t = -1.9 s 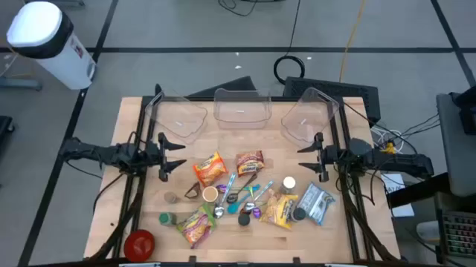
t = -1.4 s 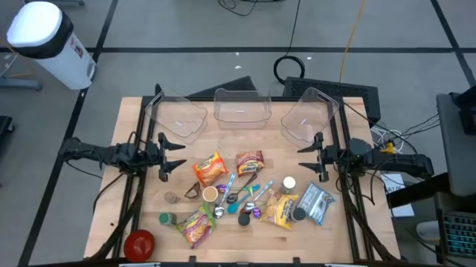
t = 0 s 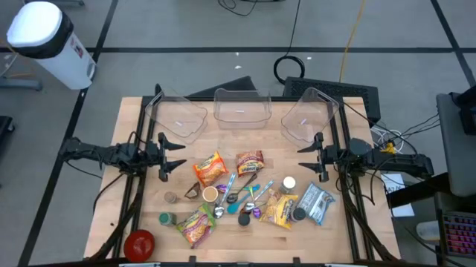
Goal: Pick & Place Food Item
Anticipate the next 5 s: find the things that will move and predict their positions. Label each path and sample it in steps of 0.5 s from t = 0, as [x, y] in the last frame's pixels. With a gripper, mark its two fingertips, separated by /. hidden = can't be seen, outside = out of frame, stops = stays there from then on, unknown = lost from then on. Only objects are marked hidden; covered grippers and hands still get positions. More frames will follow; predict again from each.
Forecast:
robot's left gripper: [186, 148]/[187, 161] [186, 148]/[187, 161] [186, 148]/[187, 161] [186, 148]/[187, 161] [186, 148]/[187, 161] [184, 144]/[183, 156] [183, 143]/[182, 154] [184, 140]/[185, 150] [191, 143]/[193, 157] [216, 155]/[219, 171] [216, 160]/[220, 175]

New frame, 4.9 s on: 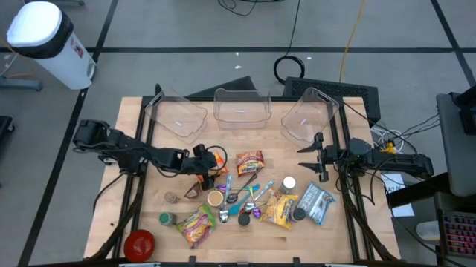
orange snack bag: [211, 167] [210, 165] [205, 152] [187, 119] [170, 105] [164, 103] [163, 103] [164, 105] [166, 108] [169, 112] [170, 113]
robot's left gripper: [216, 160]/[220, 175] [217, 164]/[219, 170] [216, 155]/[216, 155] [185, 108]/[185, 108] [170, 102]/[171, 103] [170, 101]/[170, 102] [170, 97]/[171, 104] [169, 93]/[170, 104] [176, 101]/[184, 109] [172, 108]/[180, 110] [177, 110]/[178, 110]

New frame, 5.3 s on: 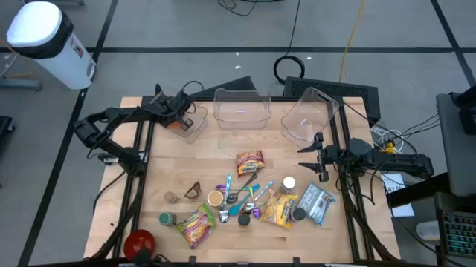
robot's left gripper: [177, 112]/[178, 112] [168, 111]/[169, 111] [172, 110]/[174, 112] [169, 106]/[178, 114] [191, 111]/[199, 119] [207, 157]/[205, 169] [202, 190]/[199, 205] [197, 212]/[198, 226] [197, 211]/[200, 224] [197, 214]/[199, 222] [196, 219]/[197, 221]

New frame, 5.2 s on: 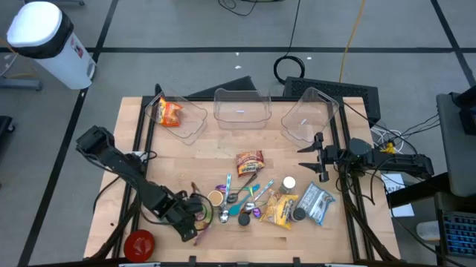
green and pink snack bag: [198, 224] [196, 220] [199, 184] [189, 137] [178, 109] [170, 111] stops
robot's left gripper: [197, 220]/[197, 220] [195, 217]/[195, 217] [196, 179]/[196, 180] [184, 118]/[184, 118] [176, 101]/[176, 101] [176, 106]/[176, 106] [175, 114]/[175, 114] [162, 109]/[162, 109] [161, 105]/[162, 106] [155, 100]/[161, 108] [155, 102]/[167, 111]

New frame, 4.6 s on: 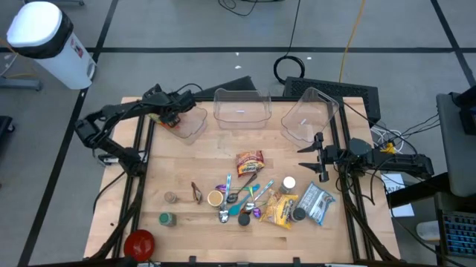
robot's left gripper: [154, 102]/[161, 111] [153, 100]/[166, 109] [178, 105]/[187, 111] [205, 131]/[206, 145] [210, 133]/[212, 149] [209, 127]/[211, 144] [211, 133]/[212, 148] [211, 137]/[212, 151] stops
robot's right gripper: [298, 165]/[297, 154] [298, 165]/[297, 154] [298, 165]/[297, 154] [298, 165]/[297, 154] [298, 165]/[297, 154] [298, 165]/[297, 154] [301, 165]/[298, 156] [301, 156]/[298, 150] [302, 169]/[297, 161] [299, 189]/[298, 175] [318, 191]/[323, 182]

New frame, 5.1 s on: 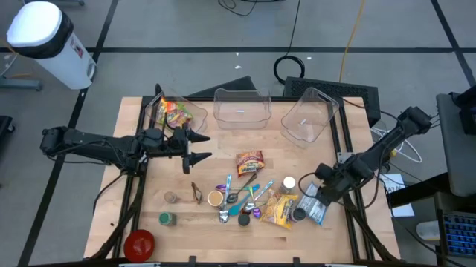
silver and blue snack bag: [315, 203] [315, 203] [315, 203] [315, 204] [314, 204] [313, 199] [304, 180] [281, 170] [262, 165] [256, 167] [257, 170]
robot's left gripper: [211, 139]/[212, 153] [211, 139]/[212, 153] [211, 139]/[212, 153] [211, 139]/[212, 154] [211, 139]/[212, 154] [211, 139]/[212, 154] [211, 139]/[212, 154] [211, 138]/[212, 153] [223, 138]/[224, 152] [239, 144]/[240, 159] [249, 151]/[249, 164]
robot's right gripper: [319, 192]/[325, 183] [320, 192]/[322, 188] [318, 193]/[318, 192] [314, 198]/[318, 190] [316, 196]/[318, 193] [317, 192]/[317, 192] [309, 172]/[309, 172] [289, 157]/[289, 157] [262, 159]/[262, 159] [258, 164]/[258, 164] [258, 165]/[258, 165]

